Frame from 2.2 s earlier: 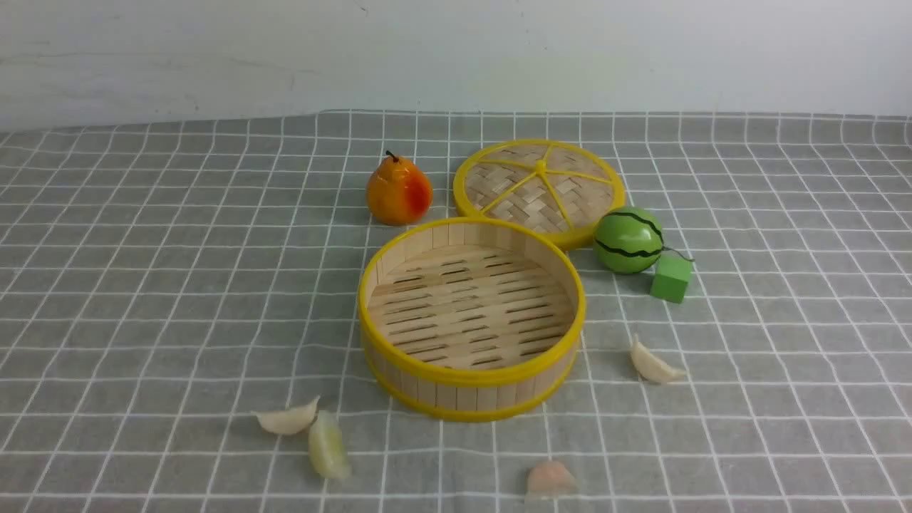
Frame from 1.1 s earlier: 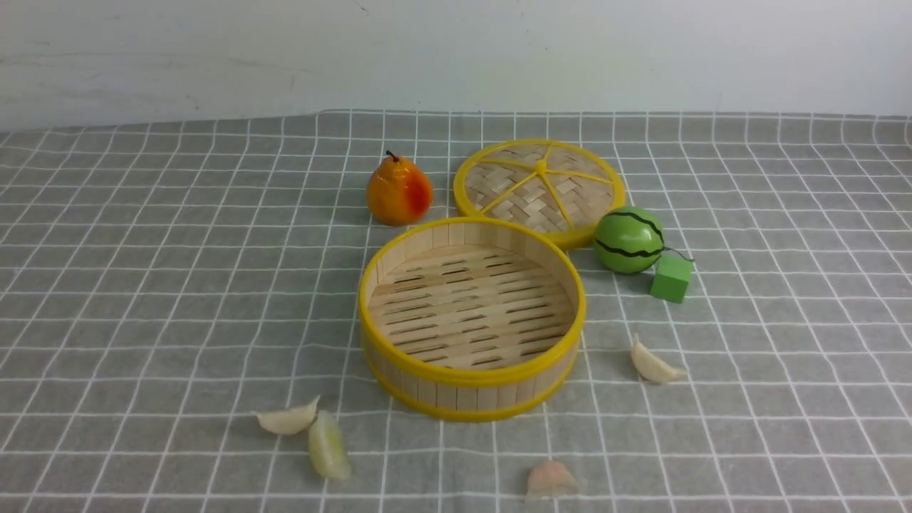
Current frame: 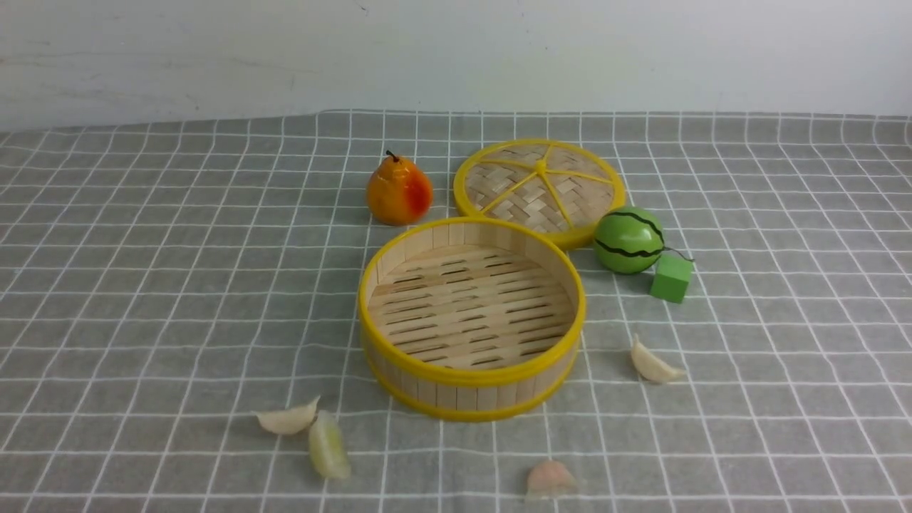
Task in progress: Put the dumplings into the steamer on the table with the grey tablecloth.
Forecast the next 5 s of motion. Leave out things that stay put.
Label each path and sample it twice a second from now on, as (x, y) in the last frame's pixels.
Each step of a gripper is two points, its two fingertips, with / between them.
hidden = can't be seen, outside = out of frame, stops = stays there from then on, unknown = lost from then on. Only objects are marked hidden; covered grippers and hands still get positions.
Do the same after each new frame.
white dumpling: (288, 419) (288, 419) (288, 419) (288, 419) (288, 419) hidden hidden (388, 258) (513, 285) (493, 285) (493, 282)
robot's left gripper: outside outside (85, 438)/(86, 438) (210, 435)/(210, 435) (254, 355)/(310, 395) (274, 393)/(302, 430) (281, 407)/(300, 428) (378, 240)/(408, 253) (509, 276)/(538, 281) (459, 266)/(519, 279) (346, 250)/(416, 269)
robot's right gripper: outside outside outside outside outside outside outside outside outside outside outside/(696, 512)

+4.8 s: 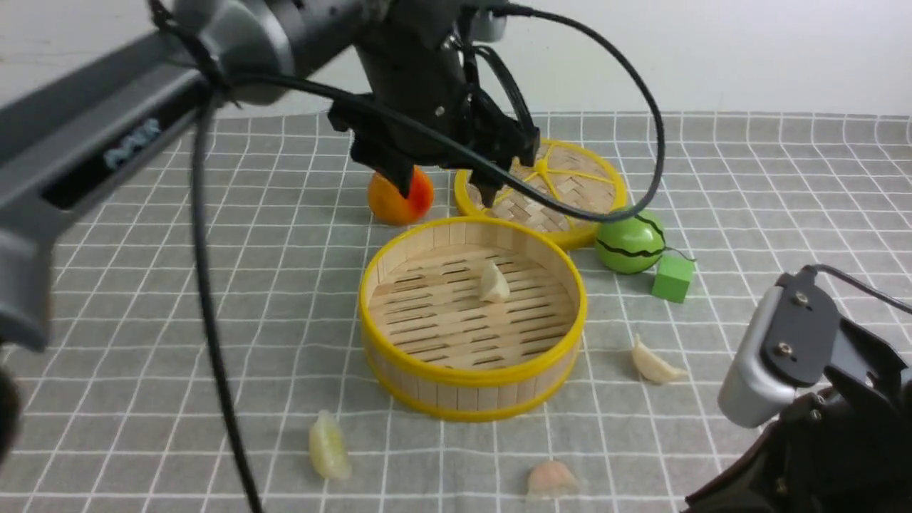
pale green dumpling: (328, 446) (328, 446) (328, 446) (359, 365) (399, 264) (412, 272) (426, 280) (439, 288) stops
robot's left gripper: (412, 179)/(487, 193) (285, 402)/(355, 414) (299, 433)/(361, 429) (321, 446)/(348, 445) (396, 251)/(425, 251) (439, 279)/(463, 281) (416, 259)/(467, 265) (328, 32)/(347, 33) (117, 390)/(117, 390) outside outside
robot's right gripper: outside outside/(690, 510) outside outside outside/(686, 502) outside outside/(699, 508) (632, 402)/(633, 399) (602, 471)/(602, 460) (562, 497)/(562, 430) (562, 482)/(562, 464)

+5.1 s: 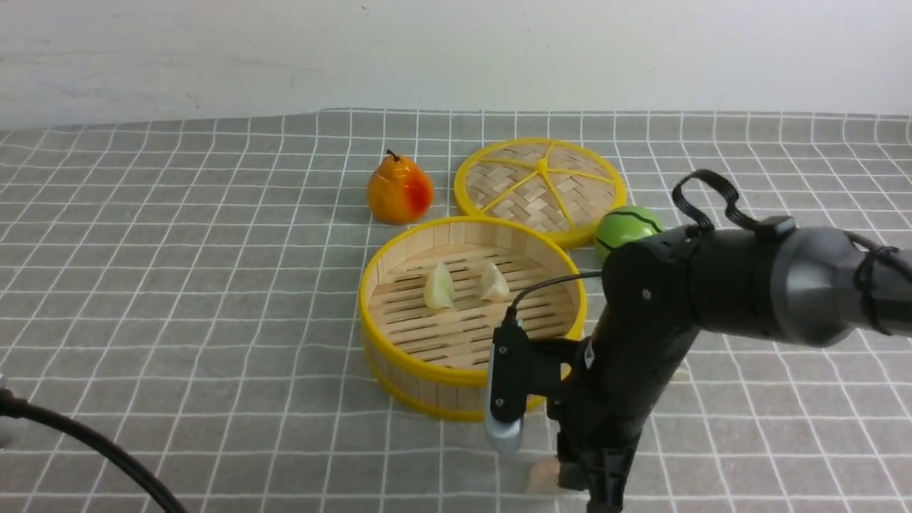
pink dumpling: (550, 475) (487, 366) (446, 353) (439, 338) stops
white dumpling: (654, 363) (654, 363) (654, 363) (654, 363) (654, 363) (655, 363) (599, 350) (497, 328) stops
robot's right gripper: (567, 485)/(566, 467) (467, 305)/(477, 293) (451, 355)/(463, 345) (504, 312)/(546, 279) (650, 379)/(689, 356) (628, 379)/(658, 360) (561, 287)/(581, 273) (472, 336)/(500, 320) (513, 235)/(529, 226) (702, 245)/(703, 245) (786, 295)/(788, 293)

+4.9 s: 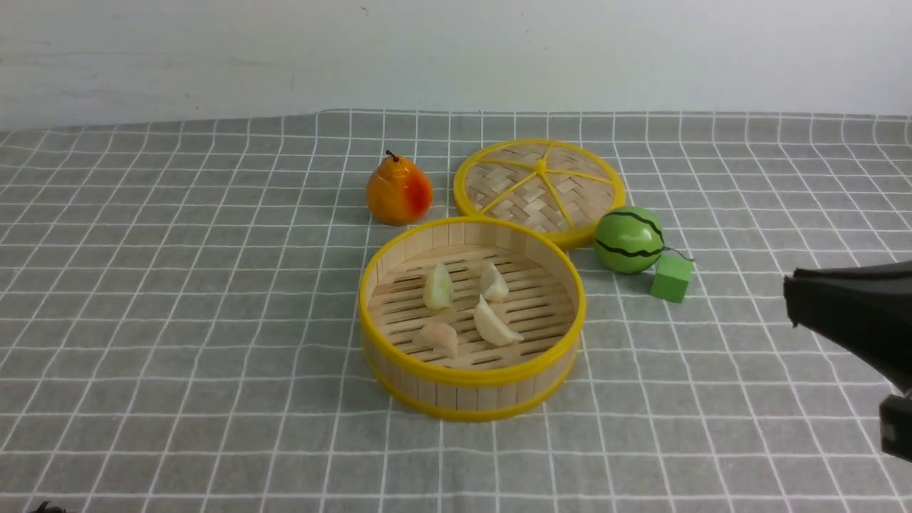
robot's left gripper: outside outside outside outside outside outside outside/(0, 512) outside stops
robot's right gripper: (784, 290)/(785, 289) (801, 300)/(801, 300) outside outside outside outside outside stops

